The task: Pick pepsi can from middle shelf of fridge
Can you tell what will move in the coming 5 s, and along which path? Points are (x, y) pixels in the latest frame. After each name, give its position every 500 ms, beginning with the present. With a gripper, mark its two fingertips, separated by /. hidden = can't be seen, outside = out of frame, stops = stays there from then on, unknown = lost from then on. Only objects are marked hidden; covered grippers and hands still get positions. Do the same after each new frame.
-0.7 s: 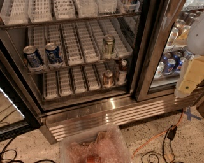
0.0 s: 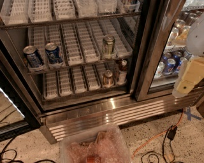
robot gripper: (176, 95)/(190, 51) (148, 93)/(157, 50) (138, 91)/(146, 48) (135, 87)/(146, 44) (116, 78)/(130, 40) (92, 70)/(110, 37) (74, 68)/(93, 36) (72, 68)/(92, 37) (69, 70)/(89, 39) (60, 74)/(81, 47) (53, 74)/(74, 50)

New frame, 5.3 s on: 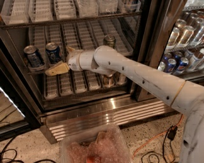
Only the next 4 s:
blue pepsi can: (54, 55) (54, 55) (54, 55) (54, 55) (53, 55) (53, 55) (52, 54) (51, 53) (50, 51)
robot gripper: (47, 73)/(68, 48) (46, 73)/(66, 48) (44, 72)/(62, 48) (42, 68)/(57, 47) (43, 60)/(51, 49) (43, 60)/(51, 49) (42, 59)/(49, 47) (41, 57)/(48, 44) (40, 56)/(47, 41)

